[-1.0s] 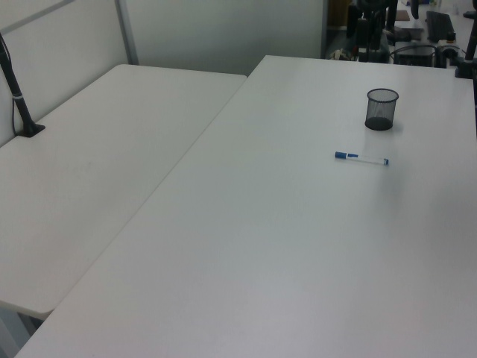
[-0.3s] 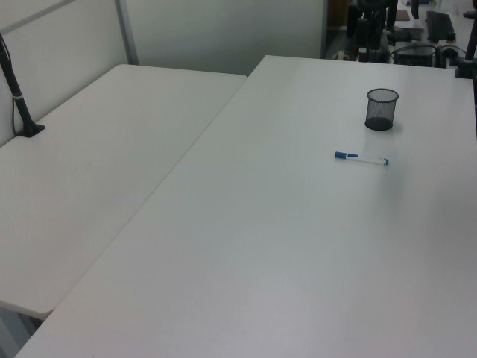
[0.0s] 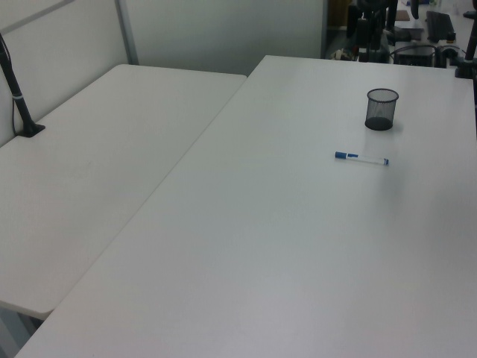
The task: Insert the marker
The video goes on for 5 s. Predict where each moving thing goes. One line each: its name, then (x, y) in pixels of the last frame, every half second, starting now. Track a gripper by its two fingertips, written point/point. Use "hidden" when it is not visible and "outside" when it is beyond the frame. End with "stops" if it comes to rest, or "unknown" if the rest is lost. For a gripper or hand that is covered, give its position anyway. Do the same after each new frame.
blue and white marker: (361, 158) (361, 158) (361, 158) (361, 158) (361, 158) (361, 158) (361, 159) (361, 160) (358, 155) (354, 129) (357, 91)
gripper: (374, 50)/(363, 61) (374, 51)/(363, 62) (365, 67)/(354, 81) (363, 102)/(354, 117) (357, 131)/(350, 146) (351, 150)/(345, 164) (349, 154)/(346, 163) (347, 157)/(345, 160) (345, 155)/(344, 159) (339, 126)/(337, 129) (348, 83)/(345, 86)

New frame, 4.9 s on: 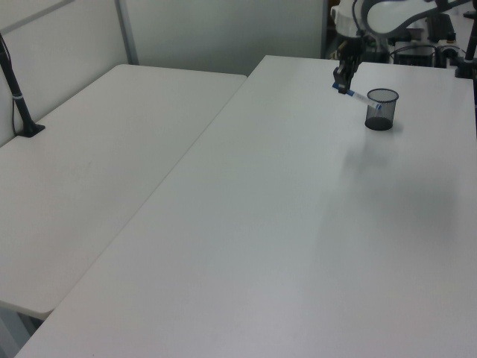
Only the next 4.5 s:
blue and white marker: (357, 96) (359, 81) (368, 77) (371, 81) (375, 86) (379, 96) (383, 104) stops
gripper: (344, 91)/(342, 94) (349, 71)/(346, 74) (360, 68)/(357, 71) (361, 72)/(358, 75) (366, 78)/(364, 80) (369, 82)/(366, 85) (378, 75)/(365, 88) (375, 63)/(360, 77) (363, 61)/(348, 75) (366, 55)/(352, 68)

